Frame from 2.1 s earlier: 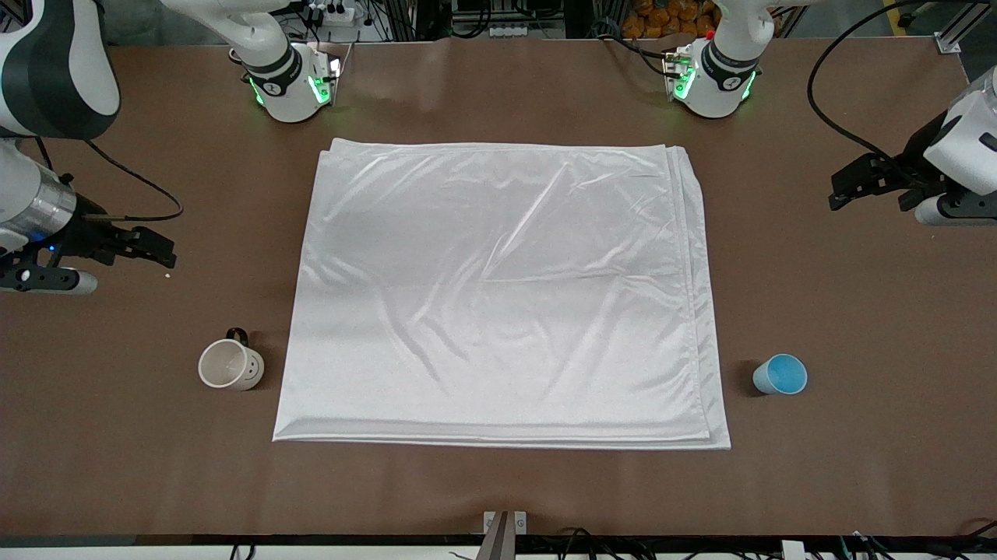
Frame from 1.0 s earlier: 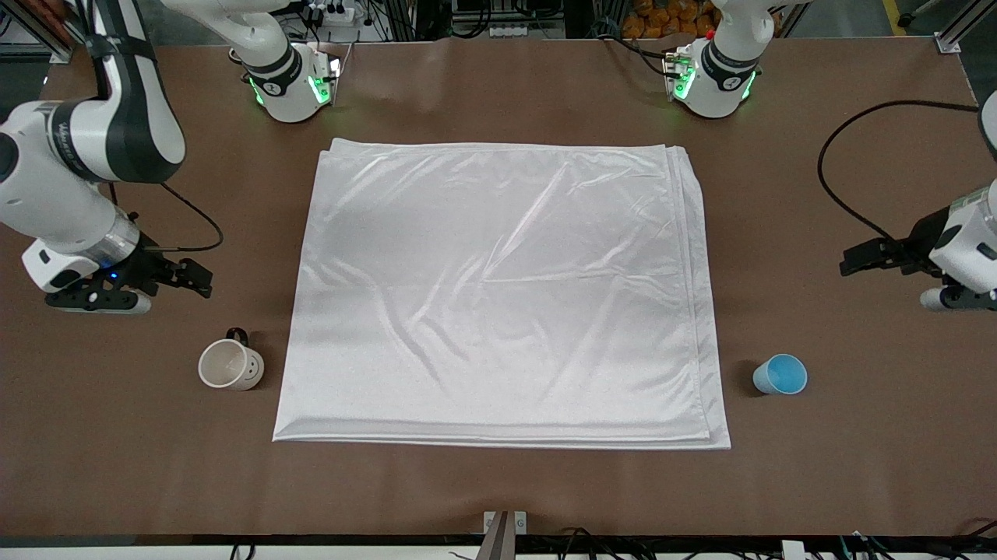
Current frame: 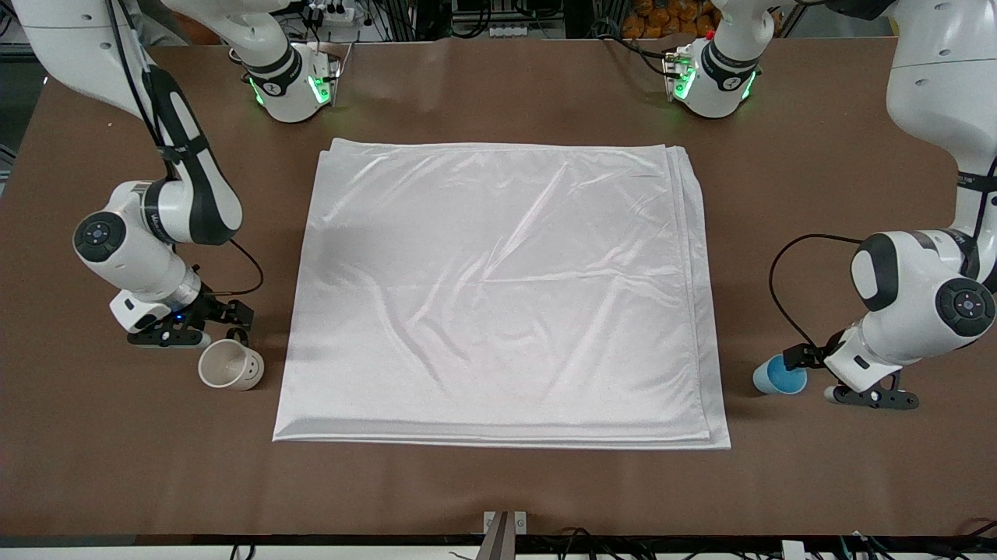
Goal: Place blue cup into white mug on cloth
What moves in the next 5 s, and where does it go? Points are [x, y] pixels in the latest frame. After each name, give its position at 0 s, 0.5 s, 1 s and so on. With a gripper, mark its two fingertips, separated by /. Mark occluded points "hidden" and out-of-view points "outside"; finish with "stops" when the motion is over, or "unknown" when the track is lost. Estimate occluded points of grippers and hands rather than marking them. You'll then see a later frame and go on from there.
white mug with black handle: [231, 362] [231, 362] [232, 366] [274, 361] [344, 348] [442, 318] [509, 299] [524, 307] stops
blue cup: [780, 375] [780, 375] [782, 375] [783, 373] [781, 369] [723, 350] [670, 327] [667, 323] [662, 322] [623, 312] [568, 301]
robot's left gripper: [789, 367]/[836, 372] [785, 375]/[831, 379] [794, 378]/[818, 379] [806, 382]/[808, 382] [804, 376]/[806, 376] [739, 350]/[742, 349] [679, 324]/[681, 324] [682, 322]/[685, 322] [680, 321]/[682, 321] [651, 311]/[653, 311] [577, 296]/[579, 295]
robot's right gripper: [201, 326]/[244, 327] [217, 334]/[243, 333] [224, 340]/[235, 339] [236, 346]/[245, 345] [327, 321]/[337, 321] [434, 288]/[444, 288] [503, 267]/[512, 266] [512, 280]/[520, 278] [500, 288]/[527, 283] [436, 239]/[488, 238] [253, 234]/[317, 230]

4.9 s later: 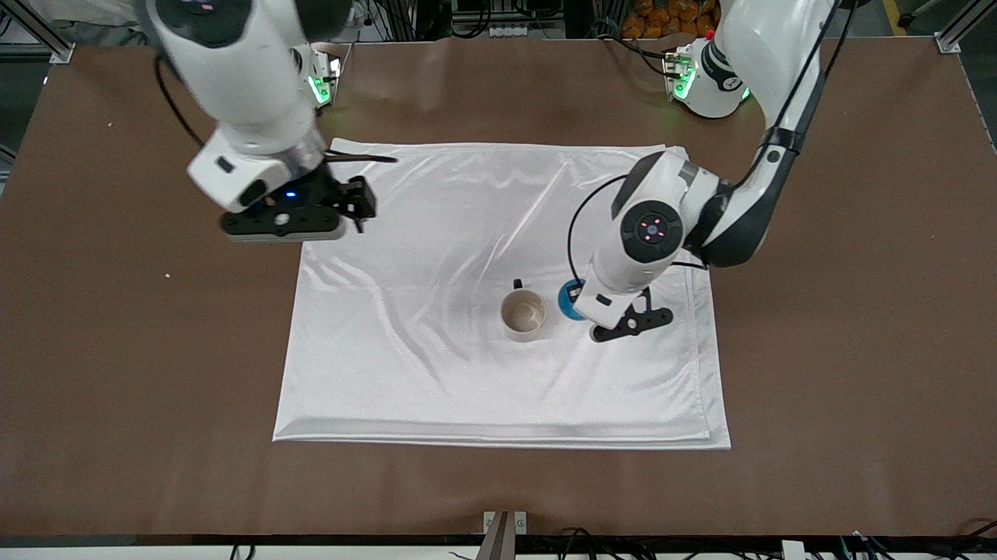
blue cup: [576, 300] [533, 306] [527, 310] stops
robot's left gripper: [593, 296]/[596, 296] [549, 300]/[551, 299] [542, 302]/[544, 301] [538, 300]/[541, 300] [538, 302]/[541, 301] [527, 312]/[560, 301] [637, 369]/[681, 354] [732, 385]/[780, 376] [767, 372]/[819, 366] [816, 313]/[874, 311] [844, 228]/[909, 226]
robot's right gripper: [295, 230]/[358, 228] [136, 255]/[199, 256] [95, 280]/[154, 285] [69, 281]/[129, 286] [80, 261]/[142, 263] [81, 258]/[142, 260] [82, 257]/[142, 260] [90, 251]/[149, 253] [82, 234]/[143, 236] [84, 216]/[145, 217] [83, 218]/[144, 218]

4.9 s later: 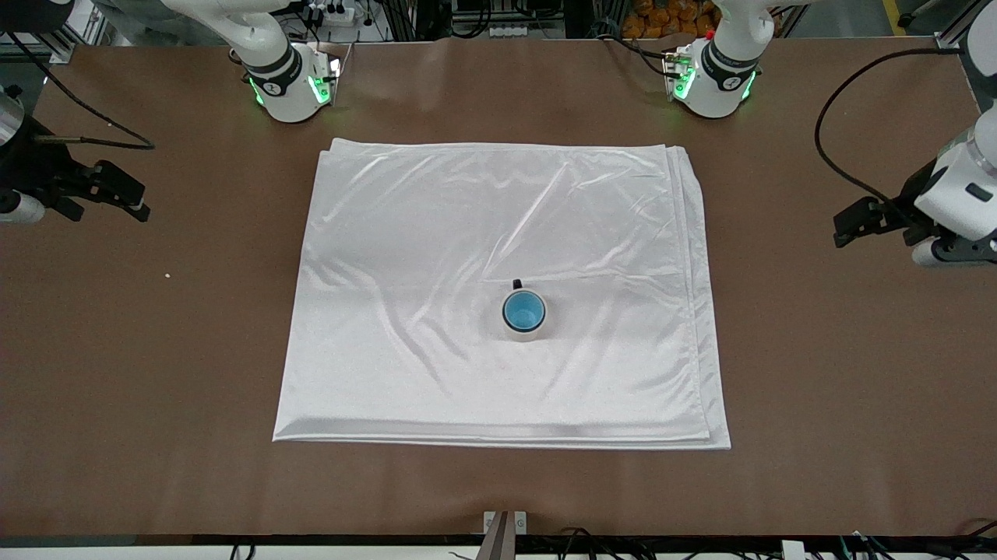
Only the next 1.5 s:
robot's left gripper: [838, 243]/[902, 240] [844, 198]/[910, 197] [839, 191]/[904, 190] [838, 188]/[903, 189]

